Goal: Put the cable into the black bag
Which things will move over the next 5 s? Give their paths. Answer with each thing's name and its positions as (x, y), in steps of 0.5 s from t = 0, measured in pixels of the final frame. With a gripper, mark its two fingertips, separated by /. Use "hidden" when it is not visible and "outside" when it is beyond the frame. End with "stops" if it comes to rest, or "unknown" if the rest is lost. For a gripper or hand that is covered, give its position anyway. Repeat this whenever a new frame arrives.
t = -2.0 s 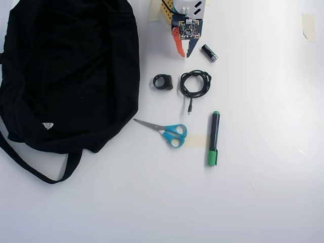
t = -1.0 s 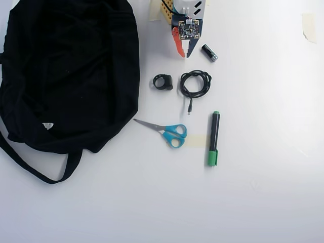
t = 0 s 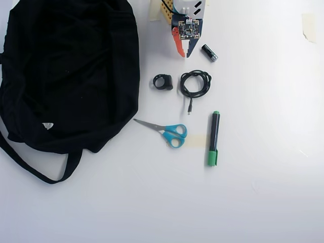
gripper: (188, 61)/(188, 61) (188, 61)/(188, 61) (190, 72)/(190, 72) (197, 94)/(197, 94) (206, 123)/(206, 123) (203, 141)/(203, 141) (205, 142)/(204, 142) (205, 118)/(204, 118) (197, 95)/(196, 95) (195, 81)/(195, 81) (202, 80)/(200, 79)

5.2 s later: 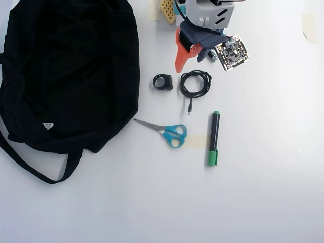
coiled black cable: (195, 87) (195, 87) (195, 87) (195, 87) (195, 87) (202, 87) (209, 87) (210, 85) (187, 78) (165, 70) (119, 57)
gripper: (201, 80)/(189, 73) (206, 87)/(188, 78) (211, 92)/(193, 84) (205, 93)/(189, 83) (202, 99)/(187, 89) (201, 99)/(200, 98) (204, 105)/(203, 104) (209, 103)/(208, 102) (189, 93)/(188, 92) (150, 88)/(150, 87) (100, 67)/(100, 67)

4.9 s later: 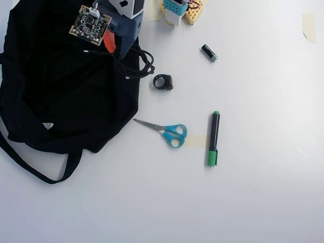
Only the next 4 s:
coiled black cable: (130, 61) (77, 42) (70, 44) (72, 47) stops
gripper: (115, 74)/(114, 73) (50, 42)/(51, 42) (59, 37)/(75, 28) (154, 83)/(154, 82) (176, 61)/(176, 61) (184, 56)/(184, 56) (191, 62)/(191, 62) stops

